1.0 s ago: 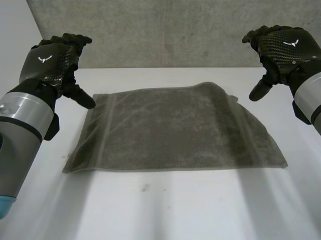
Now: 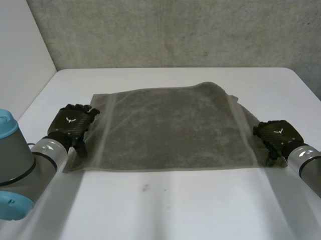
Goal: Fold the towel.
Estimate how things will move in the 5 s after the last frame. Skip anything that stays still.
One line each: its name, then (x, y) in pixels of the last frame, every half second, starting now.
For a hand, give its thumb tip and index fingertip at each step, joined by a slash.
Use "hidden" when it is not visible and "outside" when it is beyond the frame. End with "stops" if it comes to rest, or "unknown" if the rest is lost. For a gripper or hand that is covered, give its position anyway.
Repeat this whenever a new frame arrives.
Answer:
left hand: (83, 155)/(99, 112) (84, 157)/(99, 113) (84, 157)/(99, 113) (84, 158)/(100, 115) (85, 159)/(100, 115) (85, 159)/(101, 116) (86, 163)/(102, 120) (87, 168)/(104, 126) (86, 175)/(105, 135) (86, 173)/(102, 140) (82, 159)/(94, 136)
right hand: (269, 164)/(255, 133) (269, 162)/(256, 133) (268, 159)/(259, 137) (267, 164)/(253, 138) (266, 164)/(252, 134) (267, 155)/(255, 139) (268, 151)/(257, 140) (270, 150)/(259, 138) (270, 149)/(260, 137) (270, 150)/(260, 138) (274, 144)/(263, 131)

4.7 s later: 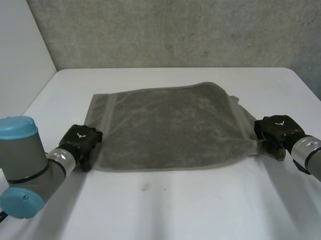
gray towel: (172, 128) (176, 122) (180, 132) (179, 149) (174, 140) (175, 137) (175, 137) (174, 136) (176, 139) (178, 142) (180, 145)
left hand: (86, 169)/(100, 141) (78, 153)/(90, 133) (66, 150)/(78, 133) (64, 149)/(77, 133) (85, 124)/(93, 114) (91, 120)/(100, 88) (86, 131)/(96, 89) (84, 139)/(94, 94) (84, 139)/(93, 94) stops
right hand: (270, 151)/(260, 139) (276, 139)/(266, 127) (286, 145)/(275, 134) (286, 153)/(274, 145) (265, 128)/(255, 120) (261, 107)/(252, 79) (267, 134)/(254, 104) (273, 154)/(263, 137) (253, 155)/(240, 134) (226, 153)/(209, 123) (199, 151)/(179, 112)

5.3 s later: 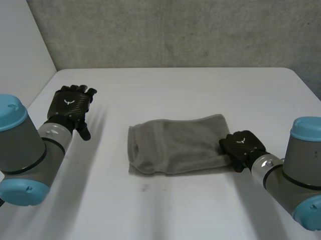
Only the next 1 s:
gray towel: (180, 145) (163, 149) (164, 151)
left hand: (87, 138)/(96, 91) (89, 116)/(95, 65) (143, 164)/(149, 123)
right hand: (238, 170)/(224, 151) (138, 172)/(116, 151) (186, 166)/(172, 129)

